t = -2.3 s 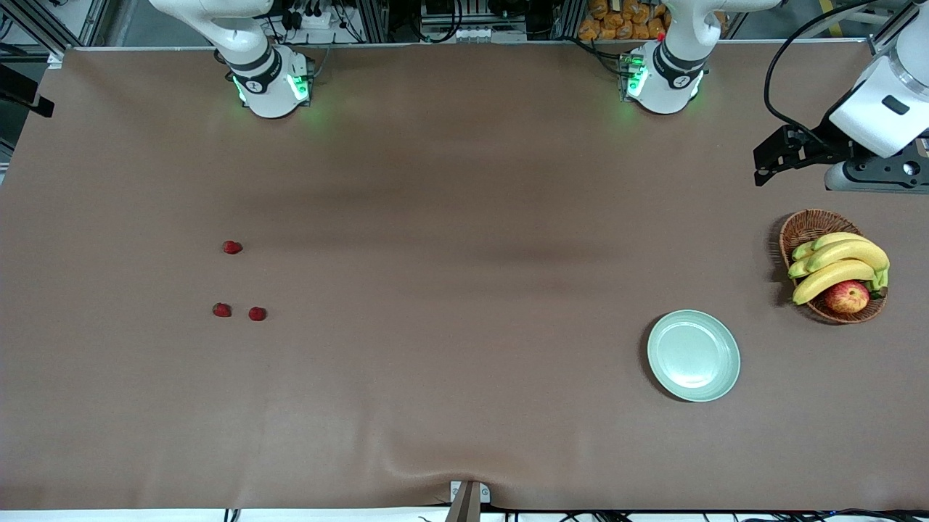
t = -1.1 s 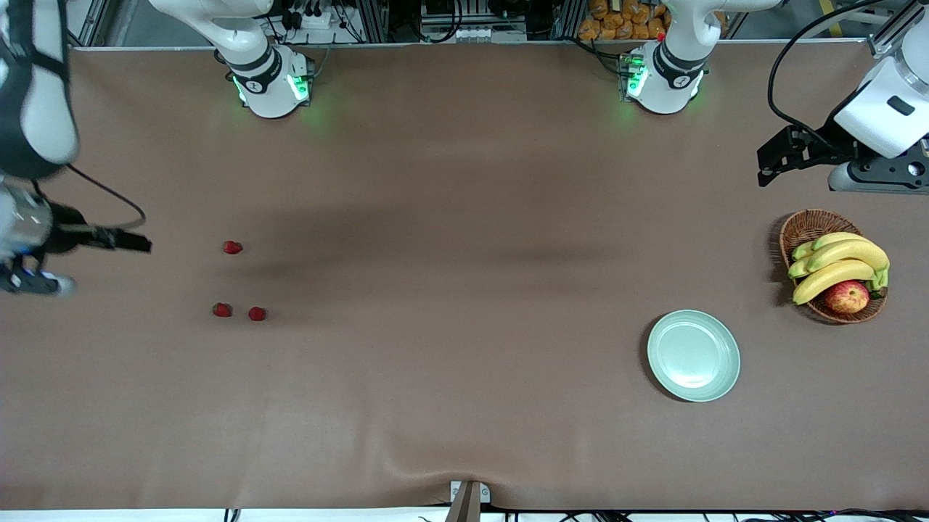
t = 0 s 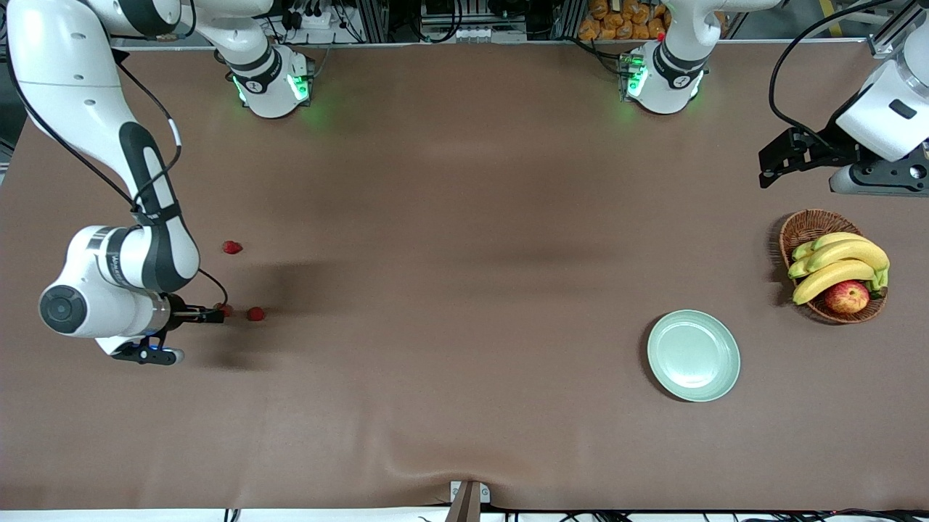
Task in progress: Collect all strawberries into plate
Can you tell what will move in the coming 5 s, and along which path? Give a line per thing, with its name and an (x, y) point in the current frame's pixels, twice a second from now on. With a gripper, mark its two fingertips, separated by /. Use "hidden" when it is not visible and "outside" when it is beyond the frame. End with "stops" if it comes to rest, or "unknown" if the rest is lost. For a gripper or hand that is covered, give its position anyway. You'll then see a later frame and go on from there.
red strawberry: (222, 310) (222, 310) (222, 310) (222, 310) (222, 310) (222, 310) (217, 317) (223, 331) (337, 306) (422, 272) (456, 261)
robot's left gripper: (763, 183)/(828, 186) (763, 184)/(828, 186) (767, 184)/(831, 186) (764, 183)/(828, 186) (765, 183)/(829, 186) (765, 184)/(830, 186) (766, 184)/(830, 186) (766, 184)/(831, 186) (768, 188)/(831, 190) (758, 204)/(818, 206) (655, 240)/(705, 246)
robot's right gripper: (182, 311)/(220, 315) (190, 312)/(227, 316) (197, 306)/(233, 310) (206, 307)/(233, 310) (209, 313)/(229, 315) (212, 313)/(227, 314) (209, 321)/(221, 322) (217, 343)/(230, 344) (329, 312)/(341, 316) (418, 272)/(429, 277) (451, 261)/(463, 266)

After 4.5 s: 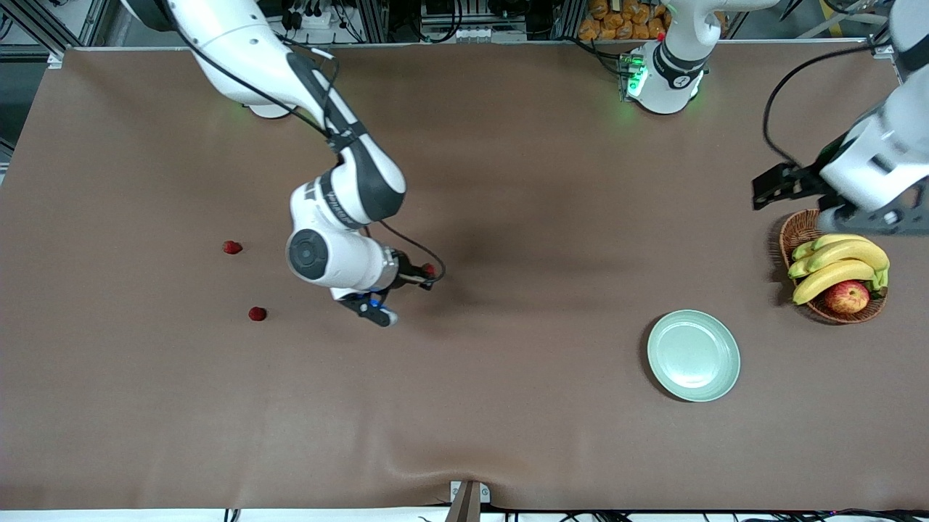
red strawberry: (427, 270) (457, 261) hidden (472, 268) (472, 268) hidden hidden hidden hidden hidden hidden
robot's left gripper: (753, 206)/(813, 208) (651, 242)/(701, 248) (598, 259)/(646, 264) (549, 280)/(592, 281) (478, 285)/(517, 276) (450, 280)/(483, 264) (452, 281)/(484, 264) (458, 274)/(476, 263) (489, 297)/(499, 289) (610, 351)/(616, 339) (704, 365)/(707, 352)
robot's right gripper: (422, 272)/(433, 277) (452, 261)/(464, 266) (458, 261)/(474, 268) (404, 281)/(433, 303) (297, 292)/(335, 306) (228, 304)/(266, 308) (229, 314)/(266, 315) (235, 311)/(270, 312) (239, 315)/(267, 313) (244, 315)/(264, 313) (245, 319)/(258, 318)

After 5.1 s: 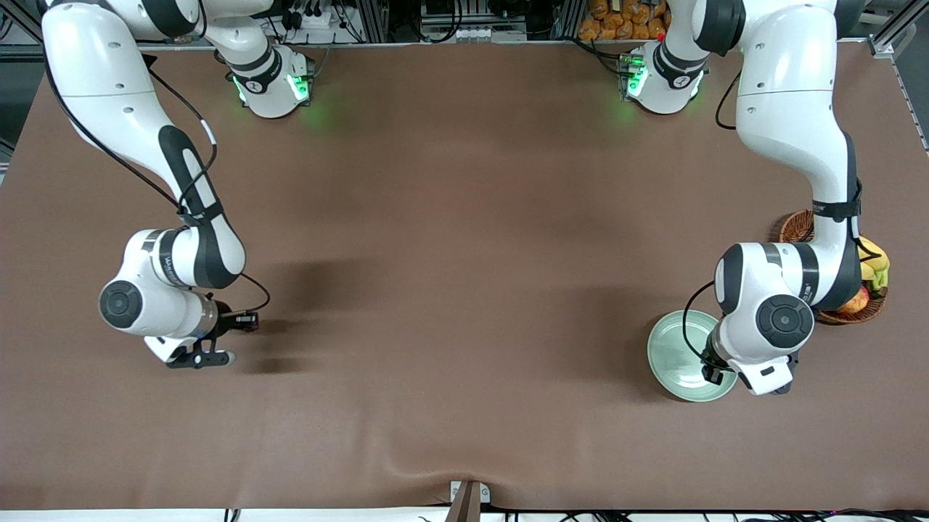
robot's left gripper: (706, 363)/(710, 350) (710, 353)/(714, 340) (706, 353)/(713, 329) (675, 363)/(691, 327) (587, 340)/(611, 308) (528, 313)/(554, 284) (456, 293)/(482, 267) (437, 289)/(464, 265) (435, 289)/(462, 266) (440, 285)/(453, 274) (472, 311)/(480, 302)
robot's right gripper: (242, 325)/(256, 324) (297, 332)/(311, 332) (386, 297)/(399, 300) (433, 283)/(445, 286) (436, 279)/(454, 284) (366, 304)/(398, 319) (274, 299)/(308, 309) (229, 273)/(265, 275) (208, 265)/(244, 261) (213, 258)/(247, 252) (210, 254)/(244, 248)

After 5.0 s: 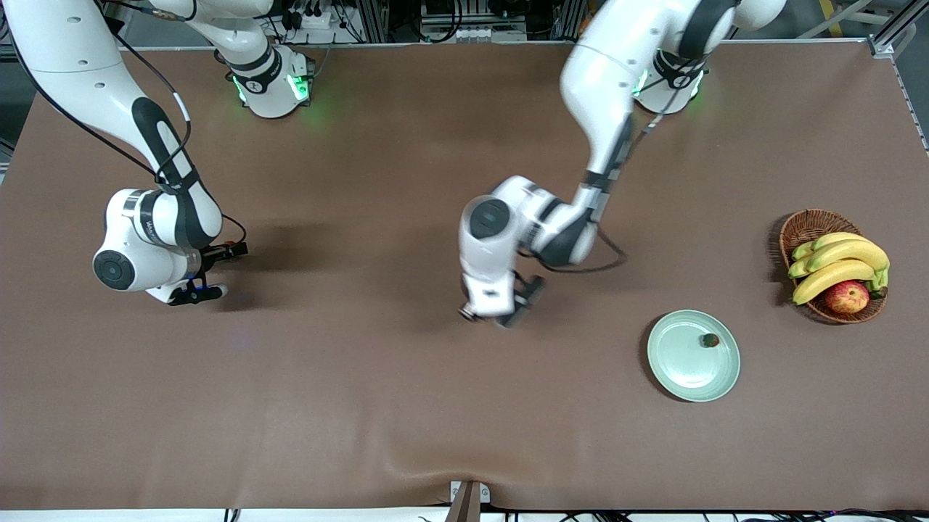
red strawberry: (232, 248) (229, 246) (227, 247) (280, 257) (333, 267) (402, 265) (430, 266) (429, 274) (423, 282) stops
robot's left gripper: (477, 314)/(486, 305) (621, 364)/(625, 351) (692, 363)/(695, 350) (684, 353)/(688, 340) (681, 357)/(690, 324) (685, 363)/(696, 325) (659, 362)/(673, 324) (573, 337)/(594, 302) (513, 309)/(536, 278) (437, 291)/(464, 267) (417, 293)/(451, 279)
robot's right gripper: (210, 254)/(244, 248) (214, 253)/(242, 247) (222, 251)/(236, 248) (215, 271)/(228, 268) (310, 278)/(323, 280) (399, 266)/(412, 270) (428, 269)/(440, 274) (428, 271)/(447, 280) (373, 278)/(404, 296) (238, 217)/(281, 233) (93, 154)/(150, 154)

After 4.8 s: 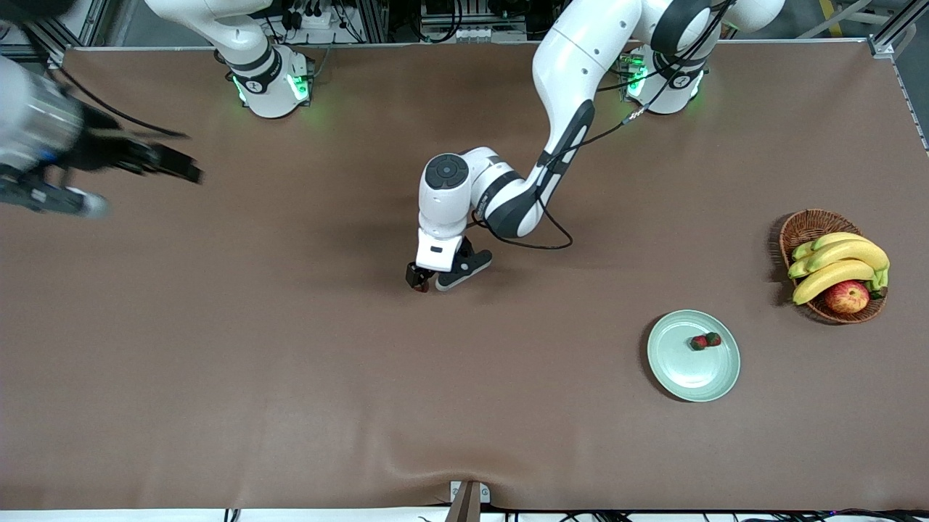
red strawberry: (421, 286) hidden hidden (421, 286) (422, 286) (436, 293) (450, 302) hidden hidden hidden (669, 345)
robot's left gripper: (420, 288)/(452, 270) (407, 297)/(443, 288) (401, 289)/(439, 286) (403, 286)/(438, 287) (414, 292)/(429, 292) (412, 293)/(424, 292) (490, 341)/(502, 335) (623, 383)/(630, 371) (690, 368)/(696, 356) (676, 361)/(689, 337) (715, 361)/(747, 329)
robot's right gripper: (146, 169)/(197, 176) (35, 149)/(96, 145) (3, 162)/(63, 158) outside/(53, 158) (4, 154)/(65, 149) stops

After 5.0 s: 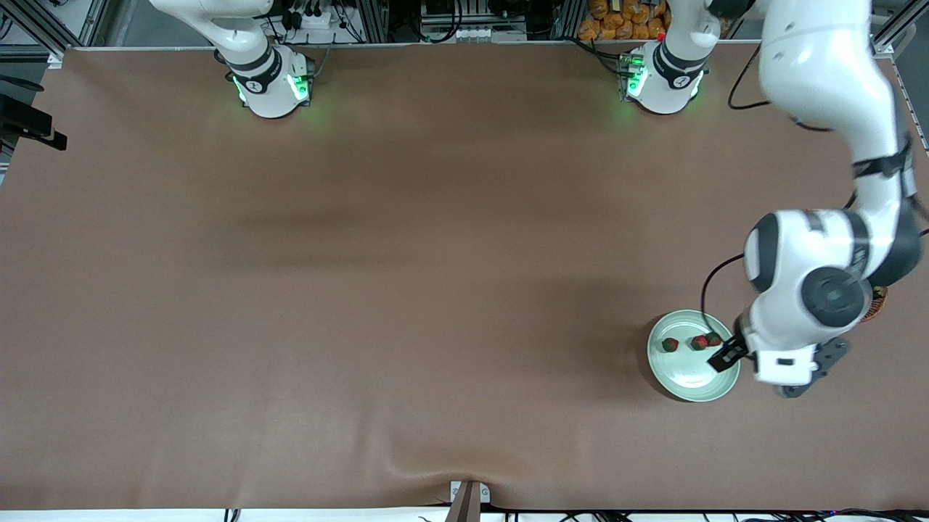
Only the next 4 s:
robot's left gripper: (717, 360)/(750, 329) (750, 321)/(793, 297) (770, 260)/(824, 248) (786, 206)/(846, 205) (779, 183)/(842, 185) (782, 178)/(845, 180) (785, 175)/(850, 179) (783, 168)/(848, 174) (783, 167)/(848, 174)
robot's right gripper: (6, 149)/(66, 145) (5, 146)/(65, 143) outside/(57, 129) outside/(59, 128) outside/(60, 127) outside/(61, 127) (9, 132)/(71, 127) (8, 134)/(71, 129) (9, 143)/(73, 138)

